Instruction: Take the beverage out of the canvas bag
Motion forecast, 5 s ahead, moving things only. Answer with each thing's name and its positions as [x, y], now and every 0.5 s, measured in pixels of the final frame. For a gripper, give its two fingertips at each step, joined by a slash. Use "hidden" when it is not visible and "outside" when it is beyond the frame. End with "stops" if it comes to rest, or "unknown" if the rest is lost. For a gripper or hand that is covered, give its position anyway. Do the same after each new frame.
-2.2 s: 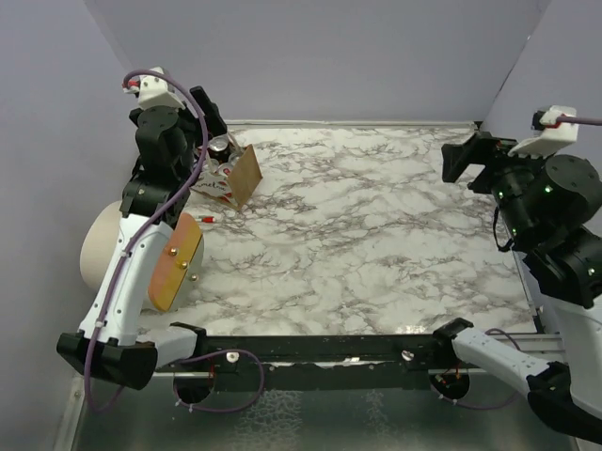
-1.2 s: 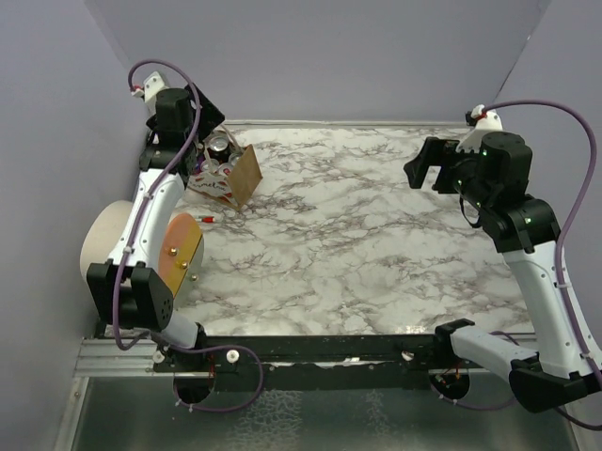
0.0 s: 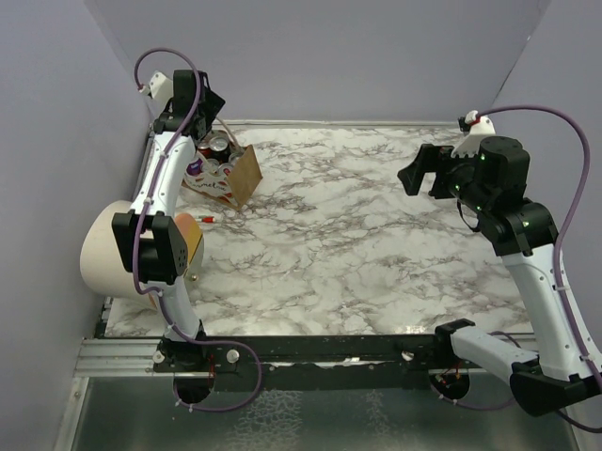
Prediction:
canvas bag with rope handles: [225, 173] [225, 173] [227, 175] [237, 179] [274, 191] [305, 219] [307, 233] [307, 237] stops
black and yellow can: [219, 150] [219, 150] hidden hidden hidden hidden [307, 237] stops
red soda can: [205, 152] hidden hidden hidden hidden hidden [330, 234] stops
purple soda can: [195, 171] [195, 171] hidden hidden hidden hidden [321, 216] stops
robot's left gripper: [195, 129]/[212, 104] [206, 120]/[219, 102] [241, 121]/[243, 119] [287, 144]/[288, 144] [325, 201]/[327, 202] [308, 267]/[310, 268] [292, 287]/[294, 287] [309, 259]/[327, 270] [305, 250]/[326, 263] [276, 174]/[311, 184] [255, 178]/[291, 178]
robot's right gripper: [400, 172]/[436, 170] [398, 172]/[433, 170] [394, 173]/[428, 171] [389, 175]/[422, 172] [383, 176]/[415, 175] [365, 187]/[392, 186] [347, 204]/[371, 200] [339, 212]/[363, 207] [322, 217]/[340, 209] [309, 248]/[317, 240] [325, 292]/[333, 283]

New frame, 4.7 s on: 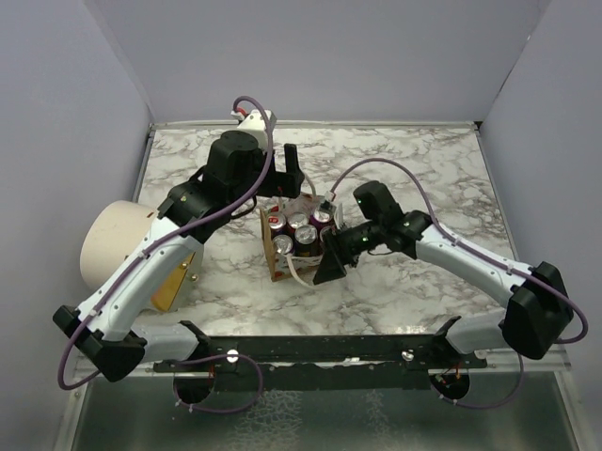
black and yellow can: [306, 239] [306, 239] [306, 239] [306, 239] [306, 239] [306, 239] [306, 239] [306, 239] [306, 236] [304, 209] hidden
robot's left gripper: [266, 170]/[302, 175] [254, 184]/[289, 181] [257, 185]/[289, 177] [248, 158]/[283, 149] [234, 156]/[269, 147] [227, 160]/[262, 149] [229, 160]/[264, 151] [232, 161]/[267, 152] stops
robot's right gripper: [315, 279]/[321, 271] [322, 285]/[332, 275] [324, 260]/[338, 248] [305, 232]/[325, 220] [291, 240]/[315, 222] [295, 243]/[317, 225] [296, 243]/[316, 227] [297, 241]/[312, 228] [296, 236]/[312, 222] [298, 201]/[317, 188] [333, 174]/[356, 162]

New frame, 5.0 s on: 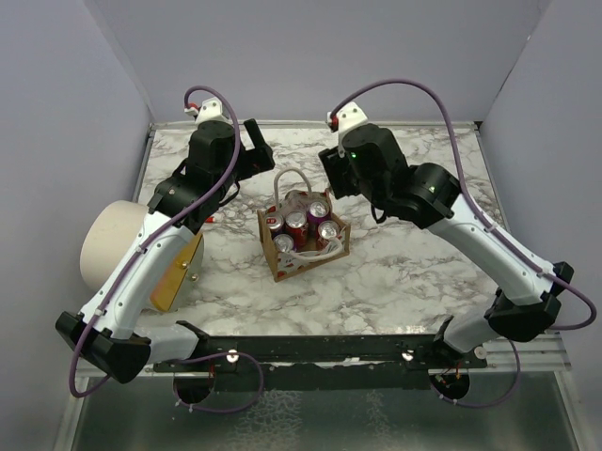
black and yellow can: hidden [394, 204] [397, 203] [393, 188] stops
robot's left gripper: [235, 160]/[270, 149] [236, 161]/[271, 150] [237, 163]/[271, 152] [235, 164]/[269, 153] [234, 164]/[269, 153] [234, 165]/[268, 154] [236, 168]/[270, 158] [246, 169]/[280, 160] [243, 169]/[276, 159] stops
robot's right gripper: [334, 173]/[357, 161] [388, 194]/[411, 189] [396, 193]/[417, 193] [391, 177]/[411, 179] [391, 177]/[410, 179] [385, 169]/[416, 171] [388, 199]/[420, 200] [363, 194]/[388, 193] [299, 220]/[321, 206] [307, 235]/[327, 220] [315, 242]/[338, 224]

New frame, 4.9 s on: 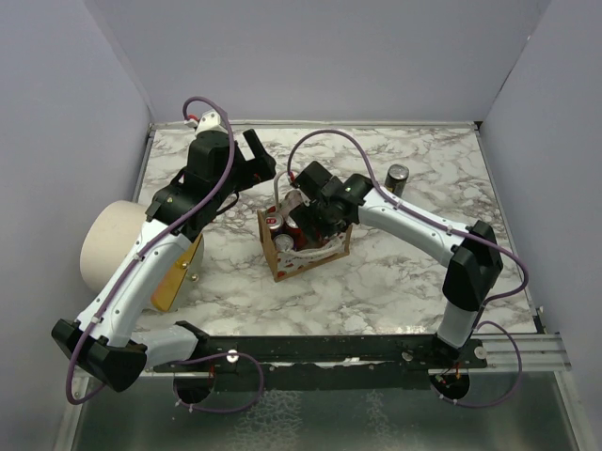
red soda can: [326, 235] [326, 235] hidden hidden hidden hidden hidden [328, 224] [320, 196] hidden [424, 233]
robot's right gripper: [313, 242]/[335, 225] [315, 241]/[342, 222] [313, 244]/[340, 225] [311, 245]/[337, 228] [315, 243]/[333, 230] [316, 244]/[335, 231] [311, 236]/[330, 223] [310, 226]/[331, 213] [312, 191]/[336, 179] [364, 183]/[392, 175] [402, 231]/[427, 233]

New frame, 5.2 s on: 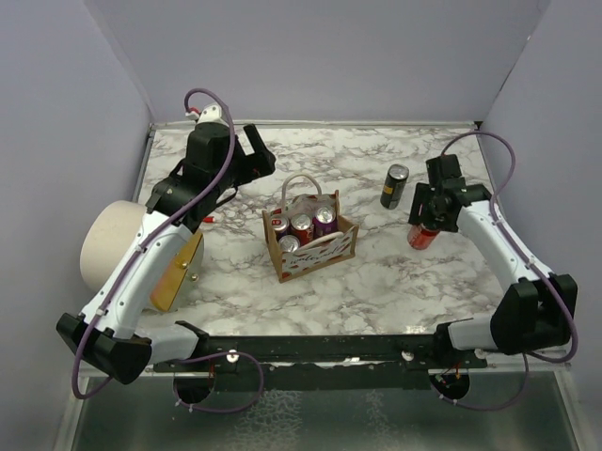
red soda can: [424, 233] [426, 194] [422, 195] [422, 195] [422, 195] hidden hidden [422, 195] stops
robot's right gripper: [416, 222]/[439, 227] [420, 185]/[441, 190] [415, 185]/[436, 190] [412, 184]/[438, 191] [416, 187]/[445, 196] [378, 223]/[398, 224] [316, 212]/[331, 194] [312, 217]/[322, 204] [319, 224]/[332, 209] [318, 223]/[334, 205] [320, 225]/[337, 205]

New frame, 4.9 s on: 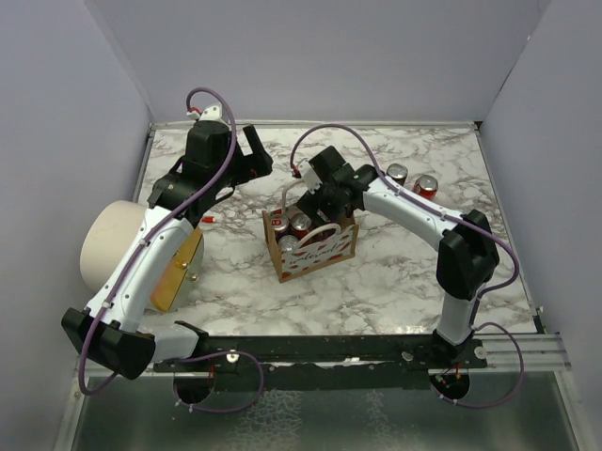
purple soda can: [325, 222] hidden hidden hidden [316, 204] [318, 188] [354, 175] hidden [441, 236] [450, 213] [451, 200]
robot's left gripper: [237, 168]/[270, 159] [239, 169]/[273, 159] [236, 172]/[269, 164] [226, 197]/[259, 190] [240, 199]/[270, 198] [236, 172]/[269, 176] [225, 150]/[261, 157] [217, 154]/[254, 160] [209, 158]/[248, 167] [215, 159]/[254, 171] [220, 161]/[259, 174]
robot's right gripper: [320, 225]/[337, 204] [319, 229]/[336, 209] [318, 230]/[333, 213] [317, 230]/[332, 215] [307, 205]/[325, 192] [311, 189]/[332, 177] [342, 167]/[368, 158] [407, 224]/[436, 221] [430, 232]/[456, 236] [447, 204]/[470, 210] [444, 197]/[466, 202]

